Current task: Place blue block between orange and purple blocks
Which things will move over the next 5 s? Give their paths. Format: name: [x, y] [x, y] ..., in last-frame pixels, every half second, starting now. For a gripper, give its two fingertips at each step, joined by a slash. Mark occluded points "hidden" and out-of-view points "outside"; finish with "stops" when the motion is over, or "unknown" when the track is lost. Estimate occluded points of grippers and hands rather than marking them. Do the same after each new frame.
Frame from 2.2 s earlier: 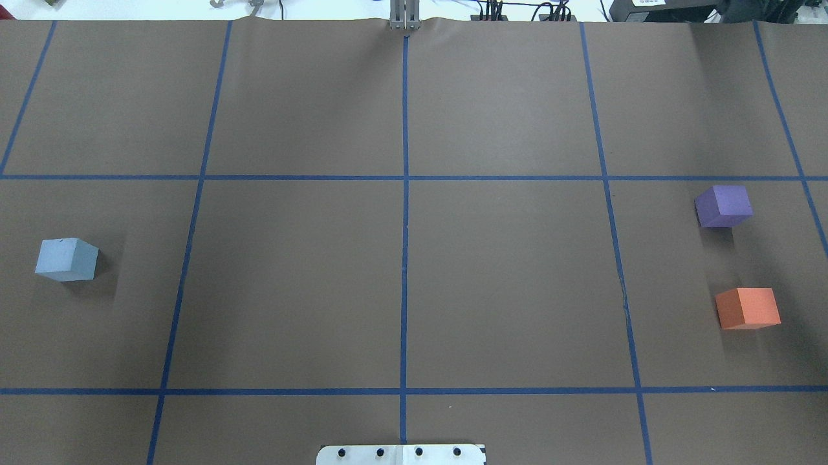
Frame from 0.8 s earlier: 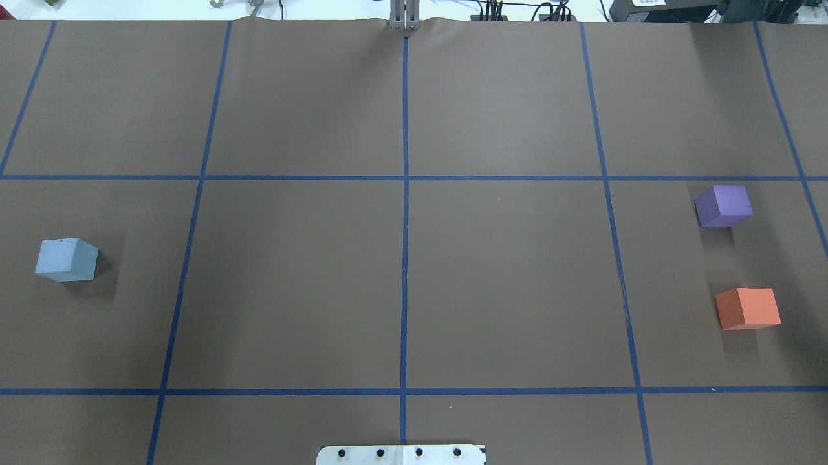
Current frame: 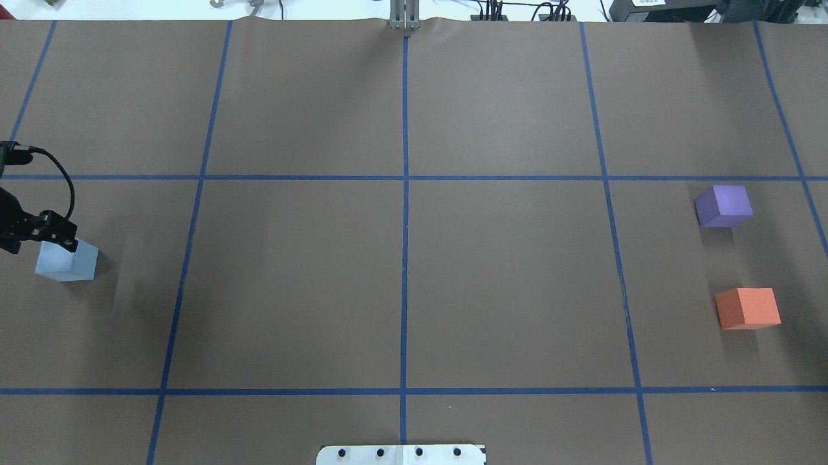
light blue block: [66, 260] [66, 260] [68, 260] [113, 251] [232, 247] [375, 256] [458, 258] [485, 262] stops
robot's left gripper: [20, 250]/[73, 249] [34, 254]/[84, 253] [50, 261]/[98, 259] [82, 259]/[114, 256] [243, 250]/[273, 240] [377, 254]/[409, 245] [462, 258]/[493, 253] [468, 266]/[509, 261] [462, 256]/[515, 250] [375, 255]/[432, 249] [312, 260]/[369, 256]
robot's right gripper: outside outside outside outside outside outside [823, 200]/outside [803, 206]/outside [733, 214]/[768, 206] [604, 236]/[645, 237] [519, 258]/[560, 258]

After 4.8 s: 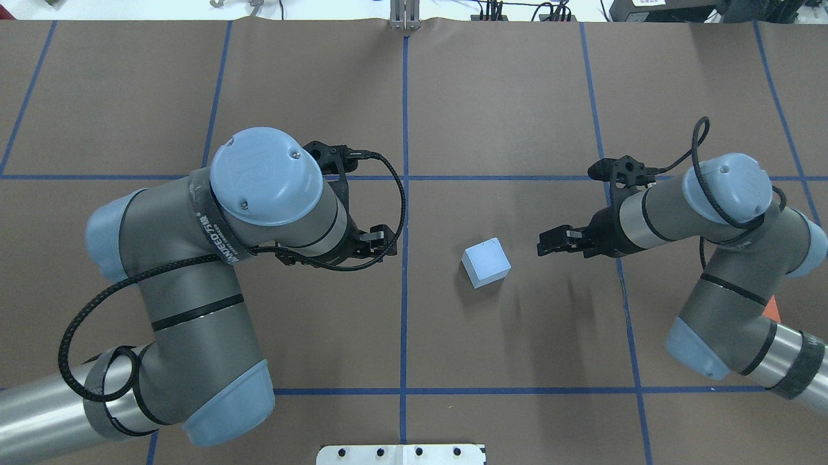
light blue block: [485, 262] [485, 262] [485, 262] [485, 263] [485, 263] [486, 262] [538, 242] [681, 225] [703, 236] [726, 247] [738, 256]
robot's left gripper: [322, 260]/[379, 255] [309, 260]/[366, 256] stops
robot's right gripper: [542, 251]/[585, 253] [498, 268]/[538, 266] [475, 269]/[514, 260] [473, 275]/[511, 263] [468, 278]/[504, 262] [469, 275]/[502, 259] [506, 251]/[534, 240] [676, 229]/[707, 231] [738, 244]/[769, 247] [729, 251]/[759, 252] [718, 261]/[748, 261]

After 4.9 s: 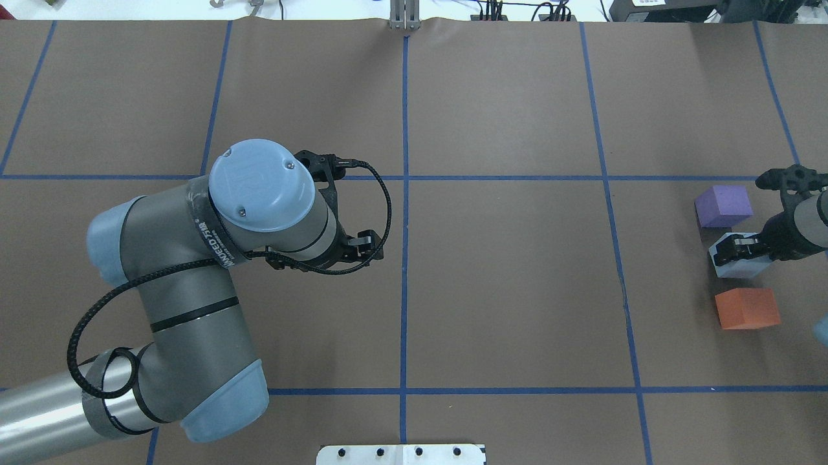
robot's left gripper: [309, 265]/[365, 260] [309, 266]/[365, 260] [310, 266]/[366, 261] [309, 264]/[365, 257] [258, 239]/[315, 239] [92, 197]/[151, 210] outside outside outside outside outside
robot's right gripper: [719, 261]/[749, 261] [716, 263]/[746, 263] [712, 259]/[758, 258] [769, 233]/[816, 236] outside outside outside outside outside outside outside

